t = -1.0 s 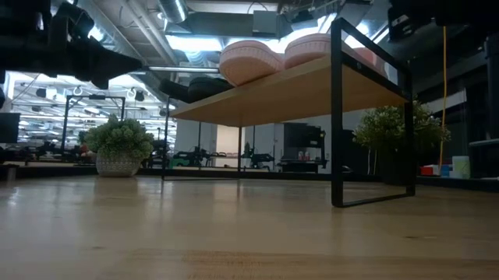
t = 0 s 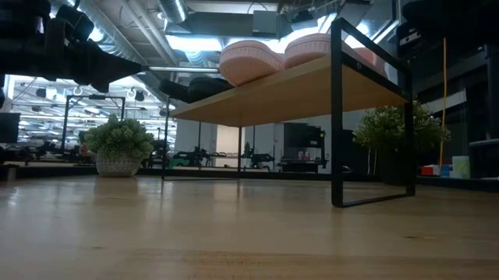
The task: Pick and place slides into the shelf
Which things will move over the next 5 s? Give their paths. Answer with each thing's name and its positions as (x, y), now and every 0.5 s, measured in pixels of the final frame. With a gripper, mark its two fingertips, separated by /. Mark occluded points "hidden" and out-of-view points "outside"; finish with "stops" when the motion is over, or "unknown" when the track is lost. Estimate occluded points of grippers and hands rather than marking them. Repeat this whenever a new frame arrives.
robot's right gripper: (408, 6)/(407, 7) outside (426, 20)/(424, 21) (428, 32)/(426, 33) (421, 54)/(419, 55) stops

